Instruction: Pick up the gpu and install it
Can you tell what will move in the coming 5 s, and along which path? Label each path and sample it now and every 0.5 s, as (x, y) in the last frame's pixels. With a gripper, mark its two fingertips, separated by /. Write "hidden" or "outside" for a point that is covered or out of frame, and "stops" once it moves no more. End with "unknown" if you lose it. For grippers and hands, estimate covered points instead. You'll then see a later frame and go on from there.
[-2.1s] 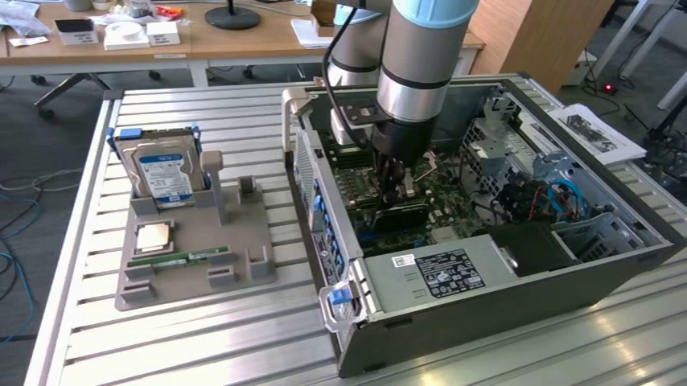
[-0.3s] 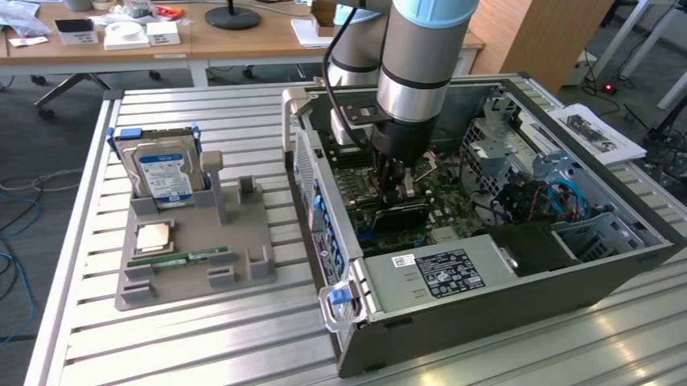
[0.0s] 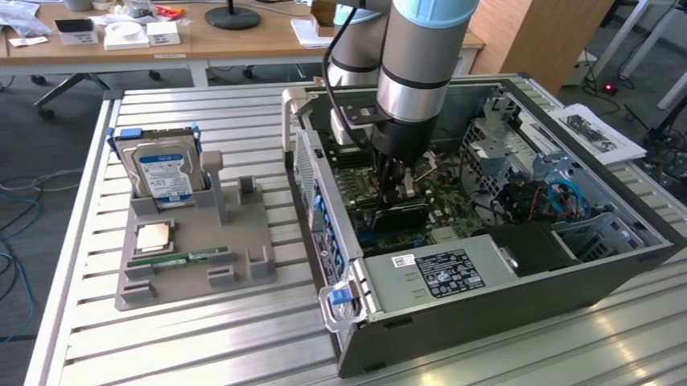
gripper: (383, 207)/(383, 207) (383, 204)/(383, 204) (382, 198)/(382, 199) (380, 192)/(381, 192) (378, 185)/(378, 185) (376, 181)/(377, 181) (376, 180)/(376, 180) (376, 180)/(376, 180) (376, 180)/(376, 180) (378, 180)/(378, 180) (383, 179)/(383, 179)

